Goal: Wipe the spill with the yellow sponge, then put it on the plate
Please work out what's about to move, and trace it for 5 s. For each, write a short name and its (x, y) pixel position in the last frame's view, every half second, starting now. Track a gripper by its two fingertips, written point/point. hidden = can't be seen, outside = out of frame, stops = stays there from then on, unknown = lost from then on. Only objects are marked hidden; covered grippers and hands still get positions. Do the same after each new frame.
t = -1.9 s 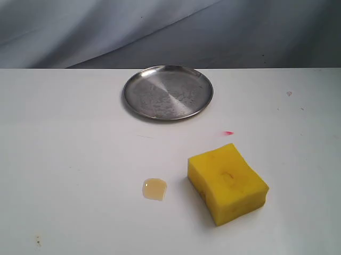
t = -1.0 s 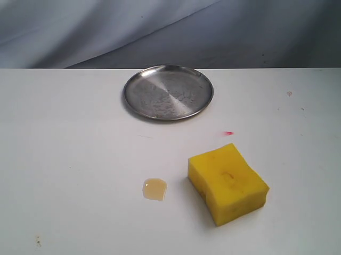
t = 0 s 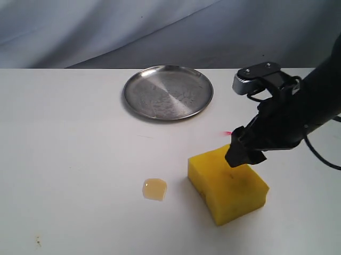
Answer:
yellow sponge: (228, 183) (228, 184) (215, 180) (196, 178) (177, 181) (149, 194) (130, 195) (197, 175) (255, 177) (131, 209) (158, 177)
robot's right gripper: (229, 162)/(258, 148) (222, 180)/(250, 167) (228, 179)/(233, 178) (137, 168)/(142, 166) (146, 181)/(151, 179) (220, 176)/(224, 174) (113, 190)/(117, 187) (194, 160)/(197, 157) (254, 174)/(258, 172) (133, 196)/(137, 192) (155, 166)/(158, 164)

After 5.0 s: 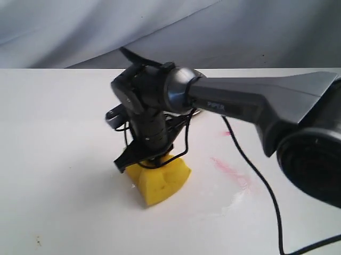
yellow sponge: (158, 177) (263, 174) (235, 194) (166, 144) (143, 88) (170, 55) (165, 74) (160, 93) stops
robot's right gripper: (155, 166)/(158, 164) (259, 164)/(263, 162) (236, 190)/(239, 188) (130, 178)/(134, 176) (149, 77)/(153, 77) (180, 62)/(183, 63) (169, 74)/(193, 80) (197, 88)/(197, 88) (241, 125)/(241, 125) (300, 137)/(300, 137) outside

